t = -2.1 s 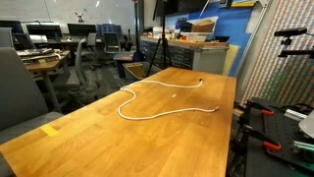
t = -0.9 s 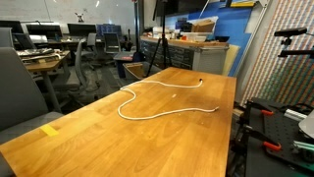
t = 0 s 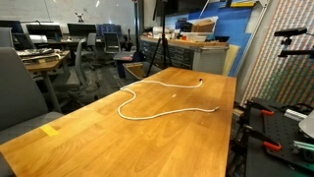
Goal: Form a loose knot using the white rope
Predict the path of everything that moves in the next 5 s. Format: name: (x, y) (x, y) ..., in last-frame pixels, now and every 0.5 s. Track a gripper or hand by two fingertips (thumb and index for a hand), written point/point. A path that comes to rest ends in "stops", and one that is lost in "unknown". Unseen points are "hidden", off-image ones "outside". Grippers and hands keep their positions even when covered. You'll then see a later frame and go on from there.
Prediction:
hand on the left: outside (24, 36)/(25, 39) (69, 39)/(71, 41) (88, 31)/(90, 34) (85, 42)/(84, 45) outside outside outside outside outside outside
hand on the right: outside outside outside (105, 39)/(107, 41) (101, 44)/(102, 47) outside outside outside outside outside outside
gripper: (228, 7)/(223, 2) (228, 7)/(223, 2) (228, 7)/(223, 2) (228, 7)/(223, 2) (228, 7)/(223, 2) (228, 7)/(223, 2) (228, 7)/(223, 2) (228, 7)/(223, 2) (228, 7)/(223, 2) (227, 6)/(223, 2) (212, 7)/(213, 6)

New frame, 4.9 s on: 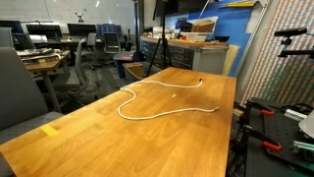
gripper: (216, 2)/(215, 0) (210, 13)/(211, 13) (201, 37)/(200, 41) (201, 53)/(201, 58) (203, 56)/(205, 63) (207, 65)/(211, 73) (212, 71)/(218, 77) (208, 71)/(213, 77) (199, 73)/(204, 81) (195, 80)/(201, 88) (195, 84)/(198, 88)

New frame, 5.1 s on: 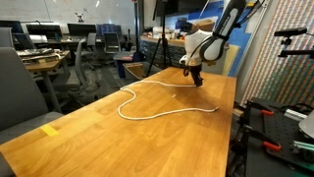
white rope: (158, 100) (159, 99) (160, 97) (162, 101) (167, 114) (171, 126) stops
gripper: (196, 84)/(198, 87) (202, 79)/(202, 79) (199, 66)/(200, 66) (199, 54)/(199, 54) (207, 59)/(208, 59) (200, 87)/(211, 85) (199, 85)/(213, 88) (203, 91)/(214, 96) (207, 104)/(218, 112) (207, 108)/(213, 115) (207, 100)/(208, 106)

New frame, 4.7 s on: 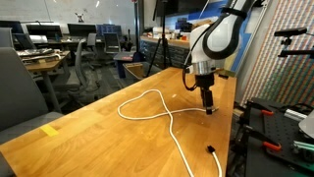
gripper: (205, 107)/(209, 114) (208, 92)/(209, 98) (217, 98)/(219, 109) (213, 108)/(215, 120) (211, 111)/(211, 116) (203, 108)/(203, 109) (197, 97)/(197, 99) (197, 96)/(199, 101) (206, 94)/(213, 99) (205, 102)/(210, 109) (212, 99)/(217, 107)

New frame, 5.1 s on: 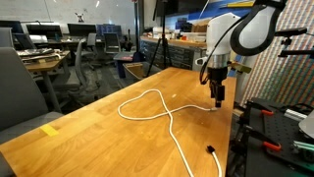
white rope: (170, 125) (170, 125) (170, 125) (169, 125) (162, 127) (158, 130) (157, 130) (156, 126) stops
gripper: (213, 98)/(218, 107) (214, 105)/(219, 115) (213, 111)/(216, 117) (207, 110)/(207, 112) (177, 96)/(177, 97) (161, 120)/(163, 122) (157, 119)/(159, 121) (147, 84)/(149, 85) (134, 88)/(136, 89) (132, 95)/(137, 97) (151, 104)/(158, 106)

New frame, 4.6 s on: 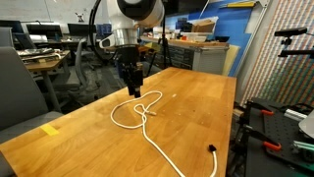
gripper: (133, 95)/(138, 97) (152, 105)/(159, 107) (166, 81)/(170, 82) (173, 67)/(177, 69) (172, 65)/(171, 69) (172, 66)/(170, 71) (168, 78)/(166, 86) (164, 99)/(159, 111) (159, 108)/(155, 119) (154, 112)/(153, 114) (152, 108)/(151, 109)

